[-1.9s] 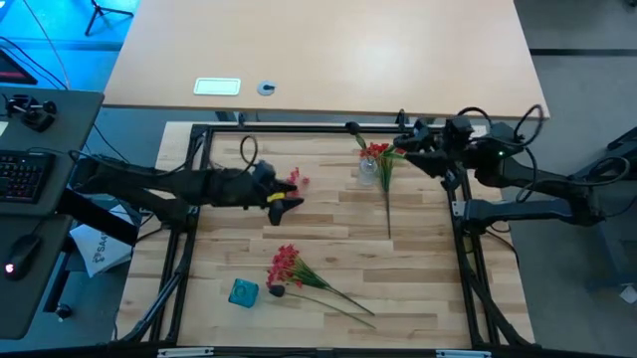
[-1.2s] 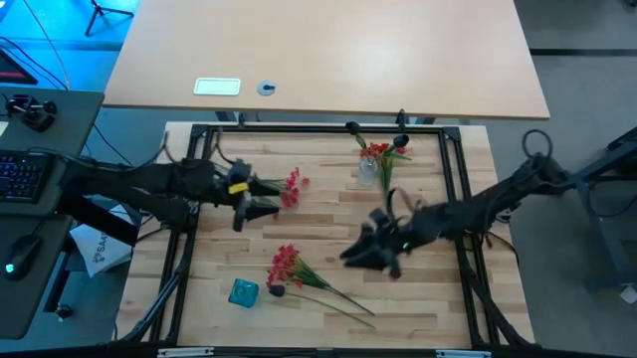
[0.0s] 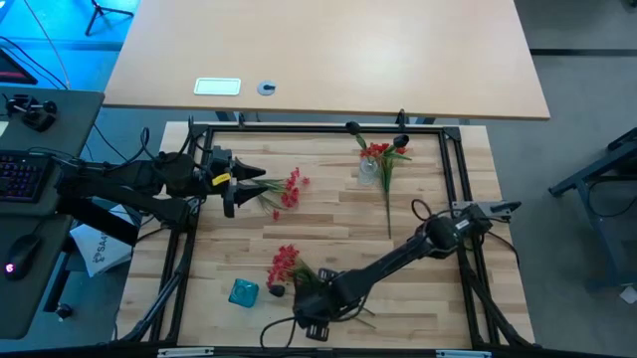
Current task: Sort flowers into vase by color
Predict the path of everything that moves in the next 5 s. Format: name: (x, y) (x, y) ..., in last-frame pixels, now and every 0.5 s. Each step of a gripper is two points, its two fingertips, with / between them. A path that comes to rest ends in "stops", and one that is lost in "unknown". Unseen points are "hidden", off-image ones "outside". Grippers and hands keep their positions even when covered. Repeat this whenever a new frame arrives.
black tulip with bare stem: (317, 302) (317, 302) (331, 300) (346, 297) (360, 294) (366, 241) (371, 188) (379, 144) (383, 133) (382, 124) (379, 124)
robot's left gripper: (265, 172)/(268, 186) (265, 172)/(268, 186) (265, 172)/(268, 186) (256, 166)/(257, 180) (254, 166)/(256, 181) (254, 163)/(256, 178) (266, 151)/(272, 165) (274, 139)/(285, 153) (279, 130)/(288, 145) stops
robot's right gripper: (312, 313)/(315, 302) (313, 308)/(316, 297) (317, 300)/(318, 299) (321, 289)/(321, 289) (364, 280)/(364, 280) (355, 223)/(355, 223) (361, 174)/(361, 174) (376, 141)/(376, 141) (380, 131)/(380, 131) (379, 119)/(379, 119) (371, 124)/(371, 124)

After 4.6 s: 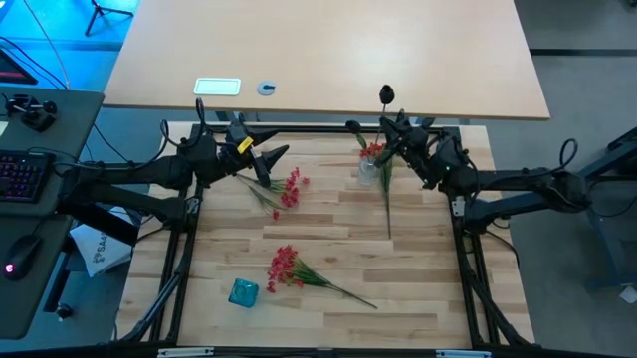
robot's left gripper: (279, 130)/(288, 145) (278, 129)/(287, 144) (278, 129)/(287, 143) (278, 130)/(287, 143) (278, 130)/(287, 144) (278, 130)/(287, 144) (284, 152)/(287, 167) (279, 183)/(282, 198) (272, 192)/(274, 209) (263, 196)/(264, 214) (263, 196)/(263, 214)
robot's right gripper: (380, 118)/(380, 118) (369, 125)/(369, 125) (373, 123)/(373, 123) (370, 128)/(371, 128) (365, 137)/(374, 129) (370, 141)/(378, 128) (346, 203)/(343, 186) (350, 243)/(348, 228) (340, 313)/(340, 299) (324, 294)/(328, 282) (327, 292)/(333, 280)

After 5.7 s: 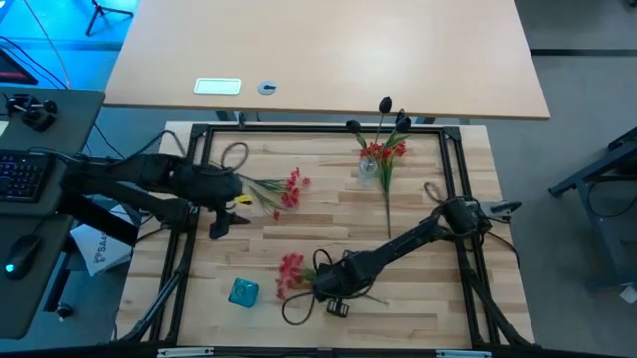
red flower bunch: (311, 278) (285, 261) (260, 244) (241, 237) (230, 246) (219, 255) (222, 261) (228, 266) (231, 265) (233, 260) (235, 258)
robot's left gripper: (249, 203)/(248, 220) (230, 165)/(228, 182) (226, 164)/(224, 181) (230, 166)/(228, 181) (234, 167)/(232, 182) (234, 167)/(232, 183) (234, 168)/(232, 183) (234, 169)/(232, 184) (234, 169)/(232, 184) (238, 173)/(237, 185) (248, 188)/(249, 205)
robot's right gripper: (339, 287)/(339, 287) (294, 282)/(294, 282) (247, 273)/(247, 273) (240, 260)/(240, 260) (228, 270)/(228, 270) (229, 275)/(229, 275) (229, 274)/(230, 272) (230, 285)/(232, 265) (272, 287)/(273, 265) (330, 306)/(332, 285) (349, 310)/(357, 291)

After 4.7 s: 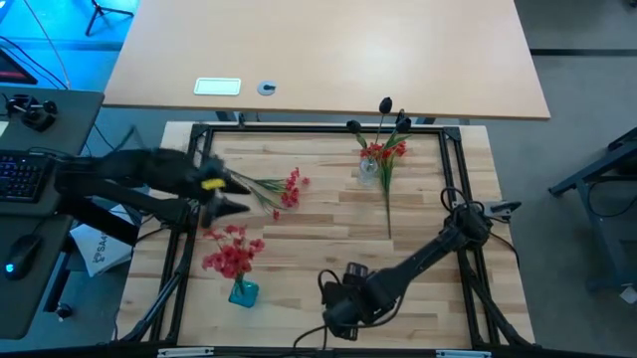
red flower bunch: (277, 190) (277, 190) (277, 190) (277, 190) (277, 190) (277, 190) (276, 191) (275, 192) (280, 173) (242, 118) (204, 91)
robot's left gripper: (251, 192)/(250, 208) (245, 173)/(247, 190) (241, 167)/(245, 182) (235, 176)/(233, 192) (249, 169)/(246, 183) (252, 177)/(247, 191) (252, 177)/(247, 190) (249, 188)/(247, 194) (254, 177)/(254, 177) (252, 126)/(252, 126) (219, 124)/(219, 124)
robot's right gripper: (339, 312)/(343, 291) (356, 307)/(365, 287) (385, 283)/(395, 270) (368, 272)/(372, 264) (363, 269)/(366, 261) (359, 255)/(363, 249) (355, 246)/(360, 241) (354, 246)/(358, 242) (353, 246)/(357, 242) (352, 246)/(355, 241) (351, 234)/(355, 229)

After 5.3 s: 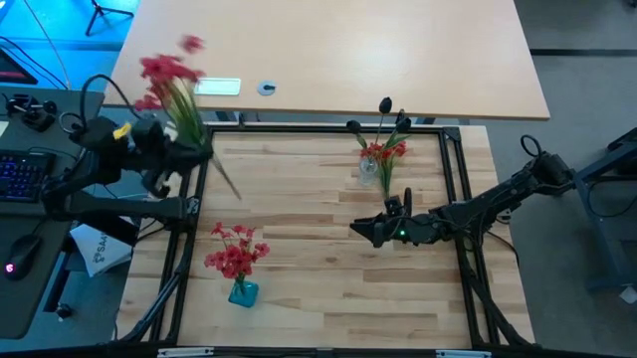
red flower bunch: (180, 100) (102, 121) (161, 197) (209, 235) (190, 268) (190, 269) (200, 255) (211, 256) (210, 255) (204, 261) (204, 265)
robot's left gripper: (215, 154)/(215, 154) (151, 191)/(151, 191) (189, 249)/(189, 249) (217, 277)/(217, 277) (198, 310)/(198, 310) (198, 307)/(198, 307) (223, 281)/(223, 281) (228, 282)/(228, 282) (229, 280)/(227, 285) (228, 286)/(218, 303) (232, 286)/(223, 302)
robot's right gripper: (349, 225)/(353, 221) (348, 218)/(352, 215) (348, 232)/(352, 228) (351, 245)/(353, 240) (354, 229)/(354, 227) (339, 235)/(342, 230) (329, 250)/(333, 243) stops

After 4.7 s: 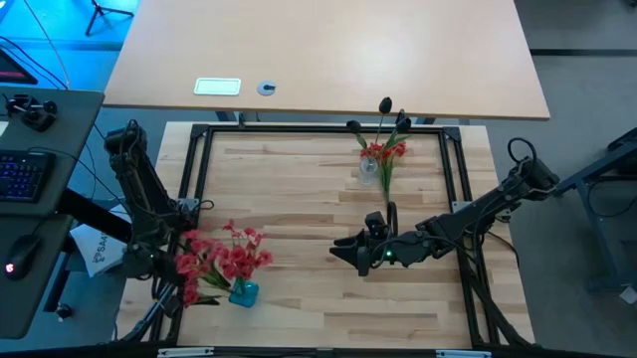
red flower bunch: (202, 266) (206, 264) (192, 275) (193, 272) (197, 266) stops
robot's left gripper: (229, 288)/(219, 305) (232, 285)/(224, 301) (223, 298)/(212, 312) (214, 286)/(203, 299) (195, 283)/(184, 290) (180, 244)/(162, 246) (202, 159)/(194, 169) (198, 164)/(190, 173) (176, 127)/(171, 139) (221, 141)/(221, 151) (264, 147)/(263, 157)
robot's right gripper: (330, 250)/(334, 243) (330, 249)/(334, 243) (330, 250)/(334, 243) (330, 250)/(334, 243) (330, 250)/(335, 243) (331, 250)/(336, 243) (331, 214)/(334, 208) (324, 163)/(326, 158) (319, 137)/(317, 129) (327, 120)/(324, 109) (325, 156)/(329, 146)

